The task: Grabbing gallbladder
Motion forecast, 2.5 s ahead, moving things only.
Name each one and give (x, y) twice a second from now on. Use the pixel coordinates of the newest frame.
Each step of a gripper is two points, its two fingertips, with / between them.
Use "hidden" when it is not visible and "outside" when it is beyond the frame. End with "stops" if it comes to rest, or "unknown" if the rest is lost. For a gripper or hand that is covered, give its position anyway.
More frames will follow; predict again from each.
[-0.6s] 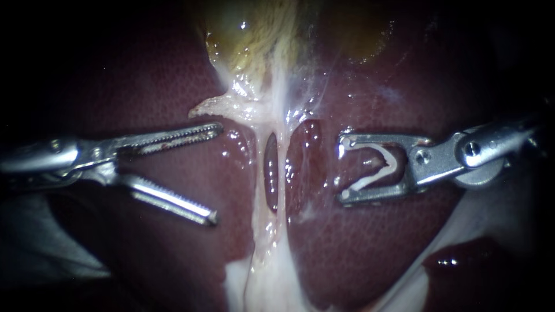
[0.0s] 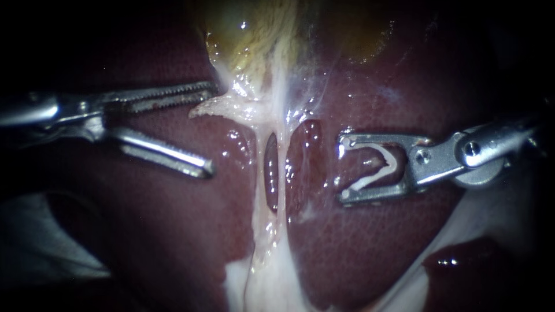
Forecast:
gallbladder with pale neck: (255, 54) (255, 54) (257, 55) (256, 53) (252, 50) (245, 46)
left gripper: (215, 88)/(212, 171) (225, 78)/(220, 136) (234, 109)/(234, 131) (229, 106)/(229, 113) (212, 91)/(212, 98) (195, 75)/(195, 81)

